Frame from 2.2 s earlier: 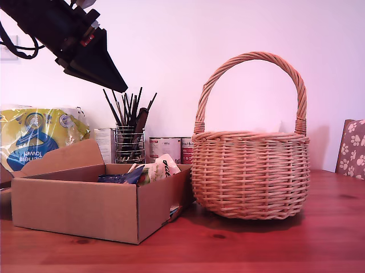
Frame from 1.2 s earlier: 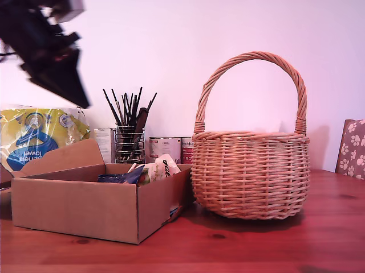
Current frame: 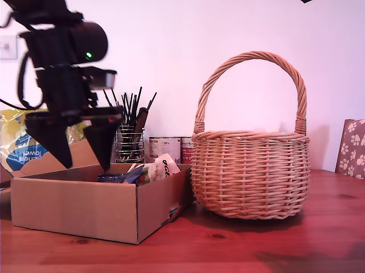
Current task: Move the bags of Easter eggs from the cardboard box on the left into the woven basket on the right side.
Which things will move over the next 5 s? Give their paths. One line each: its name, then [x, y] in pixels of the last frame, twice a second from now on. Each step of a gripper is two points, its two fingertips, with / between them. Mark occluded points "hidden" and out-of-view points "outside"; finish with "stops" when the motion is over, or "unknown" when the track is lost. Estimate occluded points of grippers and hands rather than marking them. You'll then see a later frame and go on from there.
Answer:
blue Easter egg bag: [108, 191] [107, 192] [105, 192] [102, 191] [112, 124] [136, 78] [178, 91] [219, 105] [243, 123] [241, 148] [241, 148]
robot's left gripper: [70, 165]/[105, 168] [67, 197]/[103, 201] [71, 210]/[108, 211] [88, 209]/[98, 209] [95, 181]/[103, 181] [163, 56]/[169, 50] [247, 29]/[254, 23] [256, 122]/[263, 120] [239, 132]/[259, 131] [207, 88]/[240, 78] [155, 91]/[161, 90]

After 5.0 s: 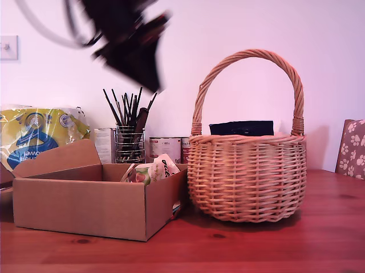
white Galaxy egg bag: [151, 181] [151, 181] [150, 181] [147, 183] [144, 185] [134, 161] [141, 95] [204, 55] [255, 91] [249, 130] [236, 133]
robot's left gripper: [155, 91]/[161, 90] [139, 114]/[162, 108] [131, 166]/[162, 164] [126, 187]/[159, 187] [130, 192]/[152, 192] [135, 188]/[143, 188] [130, 75]/[137, 72] [208, 48]/[215, 43] [249, 106]/[256, 105] [244, 134]/[252, 134] [222, 129]/[251, 127]

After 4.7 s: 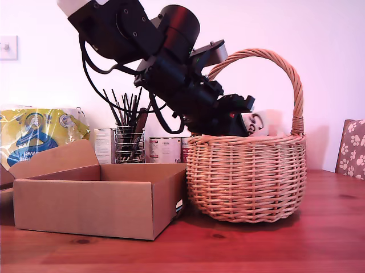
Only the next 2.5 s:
white Galaxy egg bag: [244, 135] [230, 131] stops
robot's left gripper: [239, 140]/[251, 140] [207, 86]/[238, 78] [191, 51]/[199, 48] [98, 46]/[98, 46] [10, 25]/[10, 24] outside

